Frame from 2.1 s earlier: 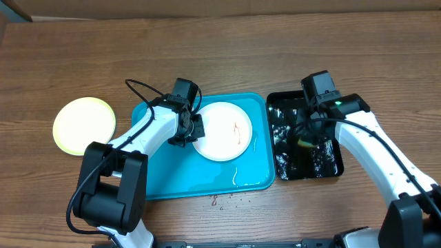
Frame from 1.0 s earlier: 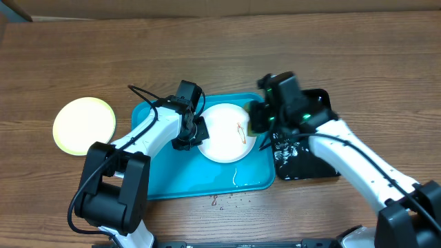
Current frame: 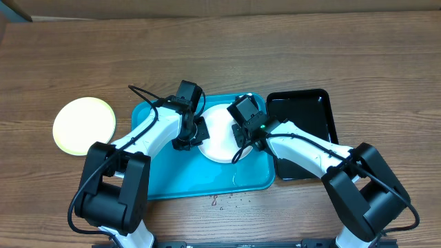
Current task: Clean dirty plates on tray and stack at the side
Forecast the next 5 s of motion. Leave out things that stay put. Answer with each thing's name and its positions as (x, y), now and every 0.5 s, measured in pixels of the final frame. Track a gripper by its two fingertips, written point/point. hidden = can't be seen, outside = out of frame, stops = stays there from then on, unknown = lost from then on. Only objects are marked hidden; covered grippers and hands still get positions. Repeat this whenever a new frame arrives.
white plate: (227, 133) (228, 134) (228, 134) (228, 134) (227, 135) (210, 134) (199, 124) (208, 116) (210, 112) (184, 109) (116, 108)
green and yellow sponge: (241, 133) (242, 134) (238, 136) (236, 117) (279, 129) (306, 142) (314, 142) stops
robot's left gripper: (198, 143)/(198, 143) (199, 143)/(199, 143) (199, 143)/(199, 143) (199, 143)/(199, 143) (198, 143)/(198, 143) (177, 140)/(178, 140) (168, 128)/(168, 128) (185, 121)/(185, 121) (182, 117)/(182, 117) (183, 115)/(183, 115) (83, 131)/(83, 131)
robot's right gripper: (246, 129)/(251, 128) (247, 131)/(247, 131) (240, 135)/(240, 135) (232, 124)/(232, 124) (286, 120)/(286, 120) (310, 139)/(310, 139) (314, 139)/(323, 141) (303, 137)/(335, 143) stops

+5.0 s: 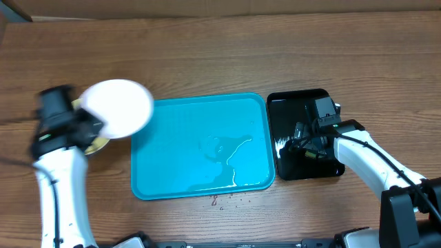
white plate: (116, 108) (70, 122) (86, 119) (84, 125) stops
robot's left gripper: (83, 131)/(83, 131) (51, 149)/(51, 149) (60, 141)/(63, 135) (67, 141)/(79, 118) (116, 112)/(141, 96) stops
robot's right gripper: (303, 137)/(335, 143) (303, 137)/(335, 143) (303, 137)/(335, 143) (303, 137)/(335, 143) (303, 137)/(335, 143) (303, 137)/(335, 143) (321, 108)/(357, 118) (396, 152)/(434, 159) (395, 134)/(434, 137) (352, 130)/(385, 134) (335, 137)/(369, 141)

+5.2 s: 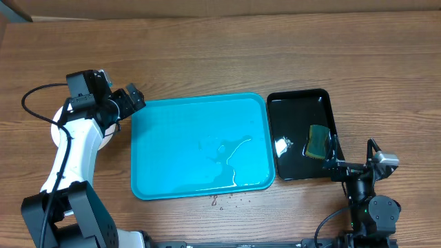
robot's left gripper: (116, 112)/(142, 96) (116, 112)/(142, 96) (116, 112)/(142, 96) (108, 101)/(135, 85) (71, 94)/(113, 83) (115, 129)/(155, 130) (98, 130)/(141, 140) (115, 135)/(151, 137) (121, 147)/(157, 144) stops

